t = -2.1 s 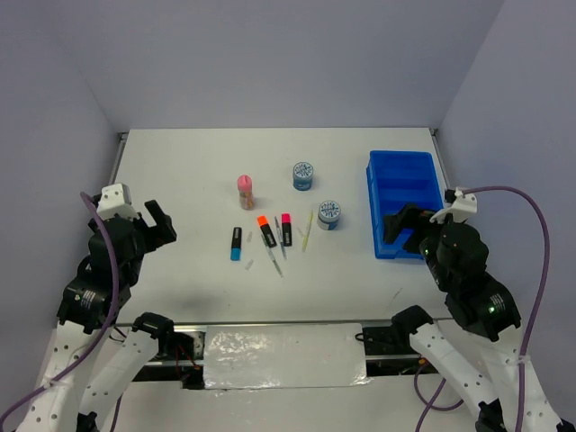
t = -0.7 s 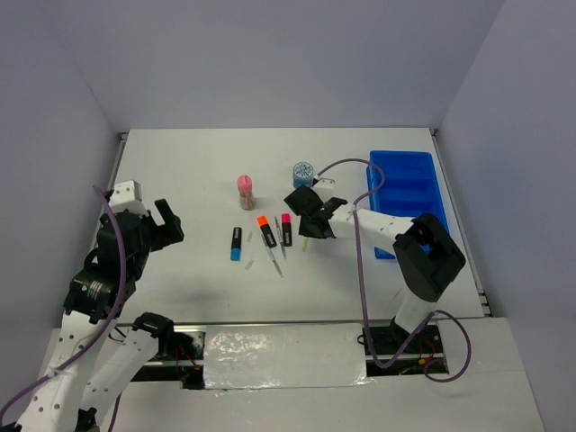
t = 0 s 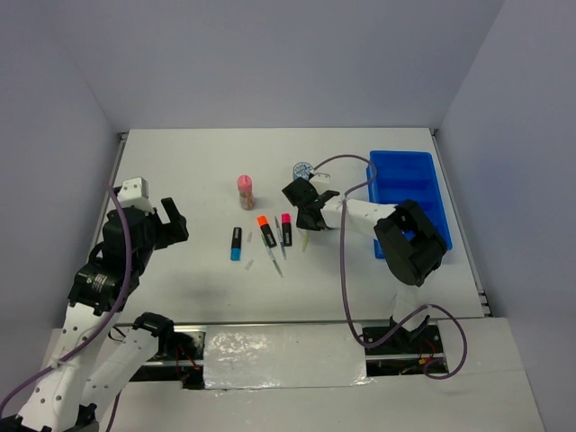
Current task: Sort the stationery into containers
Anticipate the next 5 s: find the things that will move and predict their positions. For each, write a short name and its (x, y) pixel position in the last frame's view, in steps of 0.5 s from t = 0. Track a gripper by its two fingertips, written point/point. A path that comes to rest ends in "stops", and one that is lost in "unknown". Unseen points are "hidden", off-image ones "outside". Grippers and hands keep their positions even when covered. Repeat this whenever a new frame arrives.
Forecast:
thin yellow pen: (308, 231) (308, 231) (318, 227) (342, 212) (378, 230) (381, 240) (379, 242) (378, 244) (376, 244) (365, 246) (309, 263)
clear pen cap: (301, 231) hidden hidden (301, 231) (301, 231) hidden hidden hidden hidden hidden (266, 207)
robot's left gripper: (150, 225)/(184, 218) (152, 224)/(185, 218) (152, 224)/(186, 218) (186, 219)/(217, 211) (288, 214)/(300, 212) (298, 226)/(308, 223) (294, 228)/(306, 224) (291, 232)/(301, 228) (296, 231)/(299, 230) (303, 225)/(306, 224) (266, 208)/(267, 209)
robot's right gripper: (306, 224)/(312, 224) (307, 227)/(311, 228) (311, 230)/(313, 230) (324, 206)/(325, 206) (380, 226)/(382, 226) (381, 235)/(383, 236) (378, 238)/(380, 238) (377, 240)/(379, 240) (376, 240)/(378, 240) (366, 240)/(368, 240) (304, 260)/(305, 259)

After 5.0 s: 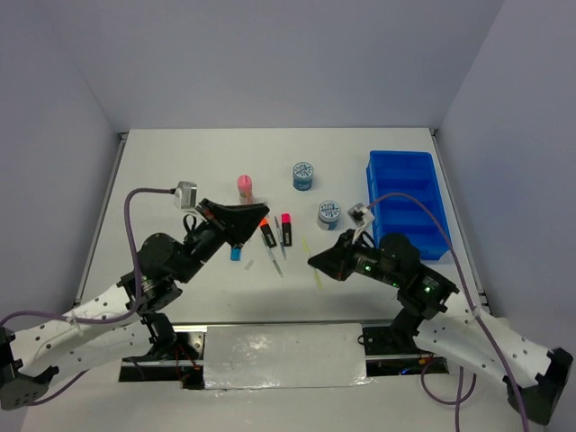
thin yellow pen: (311, 262) (280, 267) (273, 263) (272, 261) (271, 259) (271, 258) (270, 259) (269, 259) (270, 257) (270, 249) (266, 242)
clear pen cap: (266, 206) (264, 218) (258, 218) (256, 215) (257, 215) (258, 215) (258, 216) (257, 216) (258, 217) (261, 219) (257, 214)
robot's left gripper: (266, 205)/(268, 206) (264, 219)/(265, 221) (256, 216)/(257, 217) (254, 213)/(254, 214) (255, 214)/(256, 215) (257, 214)/(257, 216) (257, 215)/(258, 216) (256, 215)/(257, 216) (257, 216)/(258, 217) (261, 218)/(262, 219) (270, 220)/(271, 222)
robot's right gripper: (309, 259)/(310, 258) (275, 261)/(276, 260) (270, 258)/(271, 257) (269, 256)/(270, 255) (269, 255)/(270, 253) (268, 255)/(269, 253) (267, 256)/(268, 254) (267, 256)/(268, 255) (267, 253)/(269, 252) (268, 245)/(269, 244) (262, 239)/(263, 238)

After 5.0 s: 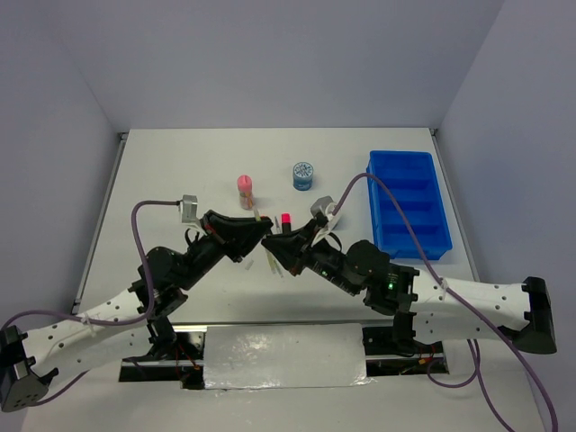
thin yellow pen: (265, 242) (268, 245) (268, 246) (270, 245) (272, 242) (276, 237) (280, 234) (279, 233) (272, 231) (346, 206) (359, 213)
clear pen cap: (256, 214) (264, 218) (264, 220) (265, 220) hidden hidden hidden hidden hidden (361, 189) hidden
robot's left gripper: (270, 220)/(271, 221) (278, 225)/(279, 228) (275, 213)/(288, 237) (267, 208)/(278, 224) (278, 215)/(278, 215) (277, 207)/(278, 208) (282, 208)/(283, 209) (278, 203)/(278, 204) (292, 209)/(293, 210) (239, 195)/(274, 197) (172, 226)/(206, 220)
robot's right gripper: (262, 239)/(263, 238) (257, 249)/(258, 247) (256, 252)/(258, 250) (258, 252)/(259, 250) (261, 250)/(262, 248) (265, 238)/(267, 236) (272, 239)/(273, 237) (270, 236)/(271, 234) (260, 241)/(262, 239) (287, 228)/(289, 227) (411, 209)/(412, 211)

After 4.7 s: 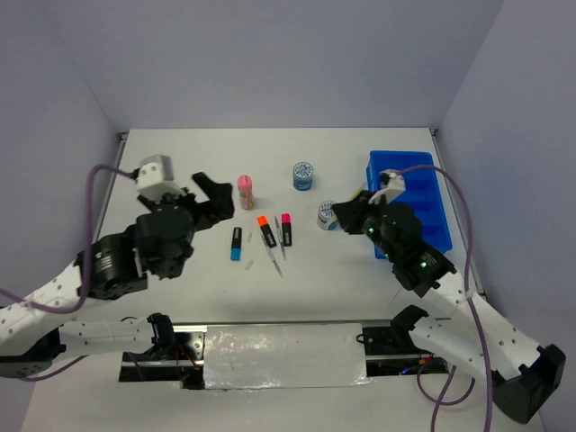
thin yellow pen: (346, 206) (366, 216) (386, 226) (406, 236) (406, 236) hidden hidden (406, 236) stops
clear pen cap: (361, 189) hidden hidden hidden hidden hidden hidden (425, 237) stops
thin green pen: (272, 256) (272, 256) (272, 256) (272, 256) (272, 256) (272, 256) (272, 256) (272, 256) (271, 255) (281, 248) (320, 251)
robot's left gripper: (194, 194)/(229, 184) (181, 234)/(217, 233) (195, 244)/(230, 247) (200, 244)/(235, 248) (194, 242)/(228, 240) (176, 227)/(210, 223) (169, 231)/(204, 230) (170, 231)/(204, 230) (171, 232)/(206, 231) (188, 232)/(221, 233) (242, 251)/(257, 254)
robot's right gripper: (333, 205)/(335, 205) (415, 217)/(416, 218) (414, 228)/(415, 230) (408, 221)/(415, 236) (394, 182)/(415, 203) (291, 234)/(302, 231) (258, 251)/(270, 244) (261, 254)/(270, 249) (266, 254)/(268, 253) (279, 253)/(279, 253) (325, 244)/(325, 244)

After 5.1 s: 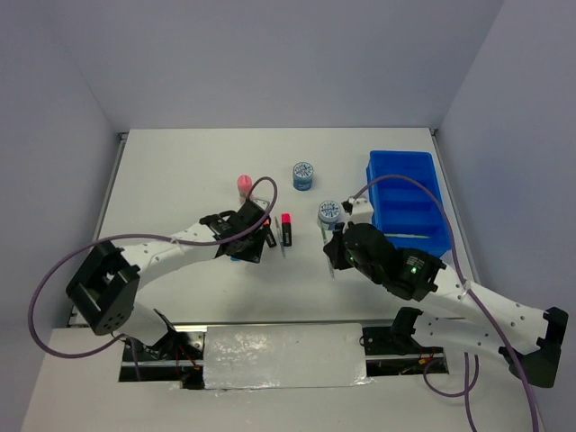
thin green pen: (327, 251) (328, 255) (326, 258) (309, 265) (290, 269) (278, 269) (278, 264) stops
clear pen cap: (249, 265) (249, 265) (249, 265) hidden hidden (263, 221) (266, 224) stops
robot's left gripper: (243, 253)/(257, 257) (247, 258)/(255, 260) (249, 261)/(252, 262) (265, 236)/(268, 236) (269, 222)/(270, 222) (260, 219)/(261, 220) (265, 222)/(266, 223) stops
robot's right gripper: (327, 247)/(327, 247) (328, 252)/(328, 252) (328, 253)/(328, 253) (310, 262)/(310, 262) (277, 271)/(278, 271) (277, 267)/(277, 267) (277, 262)/(277, 261) stops

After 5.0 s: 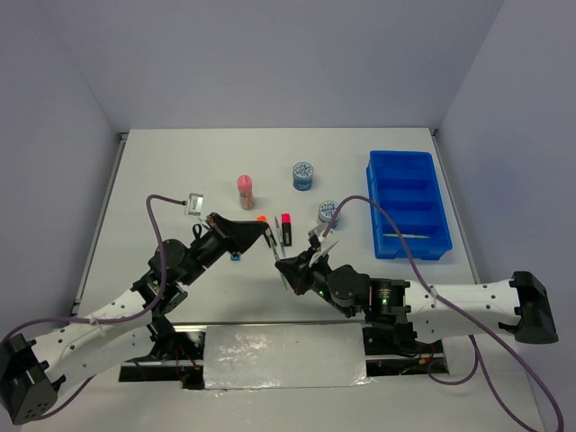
thin green pen: (277, 263) (276, 261) (276, 251) (272, 243) (274, 249) (279, 252) (277, 252) (274, 244) (268, 233) (265, 221) (312, 204)
clear pen cap: (267, 224) (267, 224) (267, 223) (261, 217) (268, 223) (273, 225) (271, 225) hidden hidden hidden (322, 182)
robot's left gripper: (265, 223)/(266, 223) (266, 223)/(267, 224) (266, 223)/(267, 223) (273, 224)/(276, 225) (281, 232)/(282, 233) (277, 223)/(284, 243) (270, 213)/(279, 226) (279, 220)/(279, 221) (270, 205)/(270, 205) (275, 189)/(278, 191) (225, 165)/(260, 163)
robot's right gripper: (277, 261)/(278, 261) (276, 260)/(276, 260) (277, 248)/(277, 248) (270, 241)/(270, 241) (262, 247)/(270, 240) (265, 249)/(266, 247) (264, 251)/(265, 249) (263, 250)/(265, 248) (257, 232)/(258, 231) (252, 222)/(254, 221) (301, 202)/(303, 201)

